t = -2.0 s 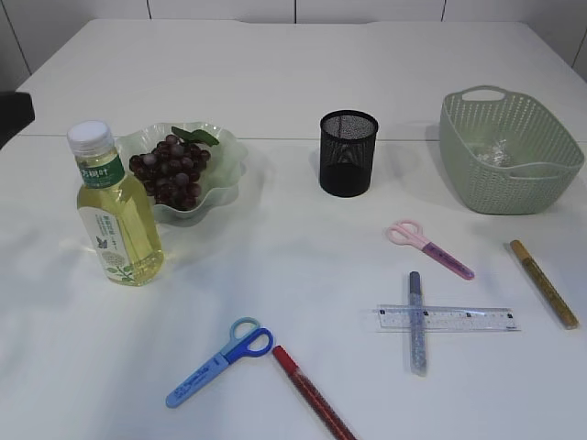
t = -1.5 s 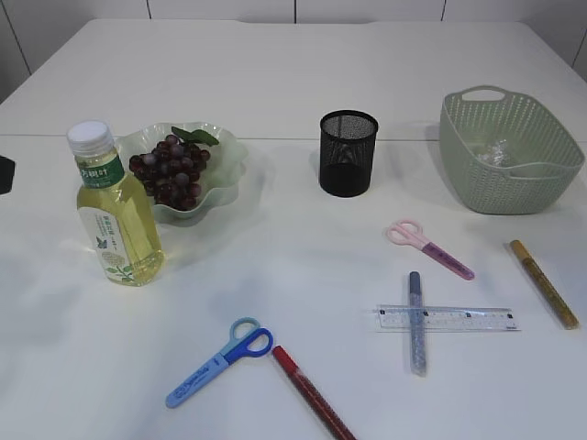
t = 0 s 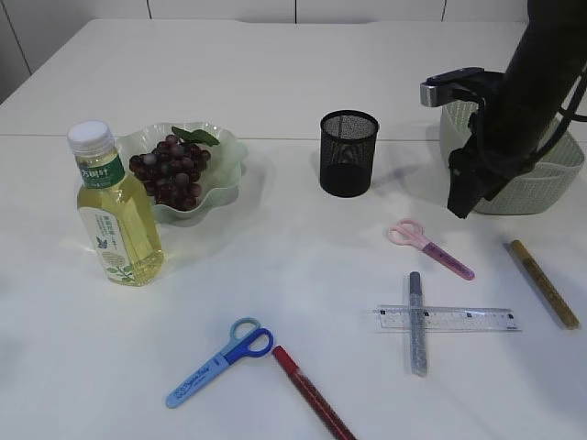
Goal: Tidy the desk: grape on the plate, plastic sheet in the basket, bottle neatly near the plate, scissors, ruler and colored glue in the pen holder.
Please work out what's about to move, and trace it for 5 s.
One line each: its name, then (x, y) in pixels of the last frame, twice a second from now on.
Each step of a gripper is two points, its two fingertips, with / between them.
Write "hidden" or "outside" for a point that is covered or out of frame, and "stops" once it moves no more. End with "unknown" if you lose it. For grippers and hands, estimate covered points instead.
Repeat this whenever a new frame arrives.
robot's right gripper: (454, 211)/(479, 197) (438, 216)/(461, 199) (428, 232)/(450, 217) (431, 251)/(449, 237) (431, 258)/(449, 244) (430, 257)/(448, 244) (427, 258)/(444, 246) stops

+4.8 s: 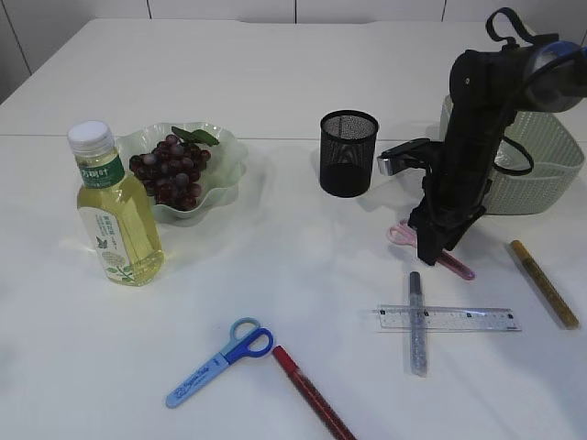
pink scissors: (429, 248) (429, 248) (430, 248) (432, 246) (431, 247) (431, 247) (431, 247) (431, 247) (435, 238) (439, 225) (435, 206)
robot's right gripper: (427, 261)/(445, 249) (428, 260)/(445, 248) (436, 260)/(456, 247) (438, 258)/(453, 249) (435, 258)/(446, 251) (435, 258)/(444, 251) (434, 258)/(444, 252) (432, 258)/(443, 253) (430, 243)/(443, 239) (432, 224)/(445, 220) (437, 218)/(451, 215)

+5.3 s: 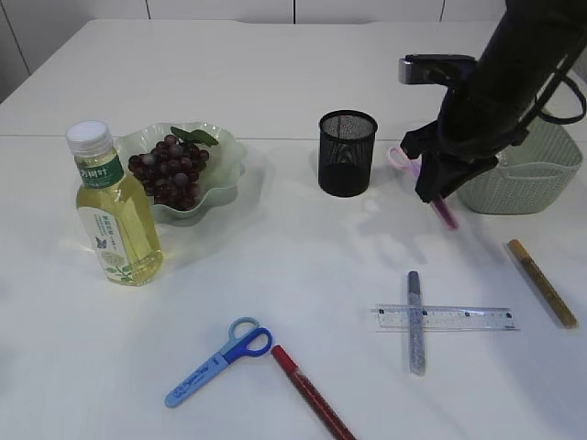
pink scissors: (424, 186) (409, 128) (392, 86) (373, 57) (355, 67) (353, 85) (353, 87) (350, 104) (343, 148) stops
robot's right gripper: (422, 196)/(436, 193) (404, 146)/(418, 142) (370, 79)/(384, 76) (374, 77)/(388, 74) (351, 73)/(365, 70) (350, 95)/(363, 92) (350, 94)/(363, 91) (346, 101)/(362, 98) (336, 112)/(360, 107) (328, 103)/(354, 98) (402, 191)/(431, 184)

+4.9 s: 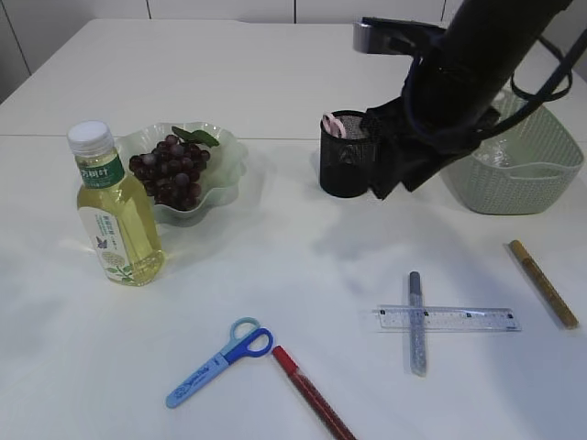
robot's left gripper: outside outside (5, 235)/(37, 257) (152, 283)/(182, 309) (162, 333)/(189, 359) (197, 326)/(221, 354) (203, 341)/(224, 371) (211, 336)/(233, 364) (217, 342)/(240, 369) stops
robot's right gripper: (376, 191)/(403, 186) (450, 199)/(483, 190) (524, 309)/(563, 300) (546, 294)/(585, 287) (555, 295)/outside (568, 294)/outside stops

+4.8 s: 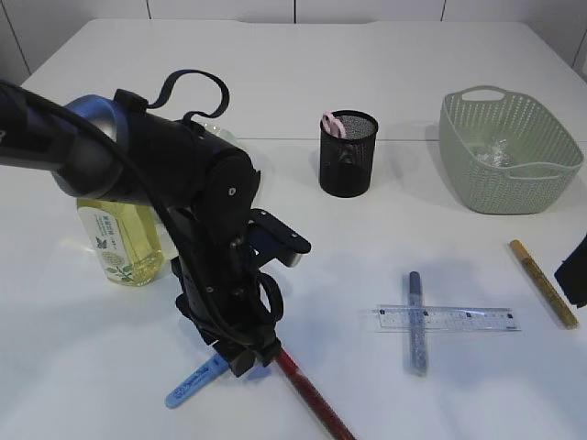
robot's left gripper: (217, 342)/(242, 367) (214, 339)/(238, 364) (214, 344)/(238, 369) (218, 344)/(243, 368) (221, 345)/(244, 368) (223, 345)/(246, 368) (221, 343)/(241, 364) (223, 346)/(235, 359) stops

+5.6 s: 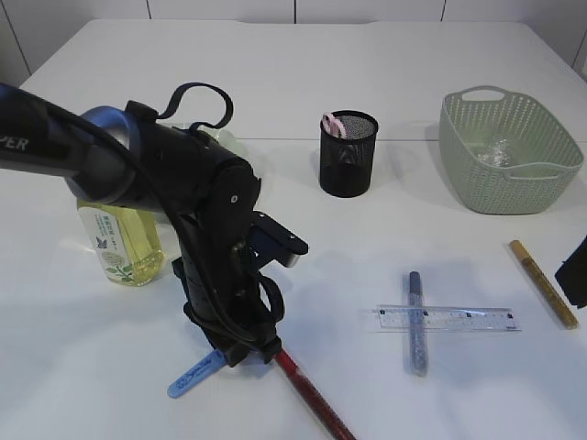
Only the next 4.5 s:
blue scissors: (224, 354) (224, 354) (224, 354) (234, 346) (247, 335) (245, 333) (242, 327) (240, 327) stops
robot's left gripper: (223, 345)/(236, 358) (224, 345)/(236, 358) (223, 346)/(236, 358) (234, 336)/(248, 346) (247, 323)/(262, 332) (239, 324)/(254, 333) (240, 315)/(255, 324) stops

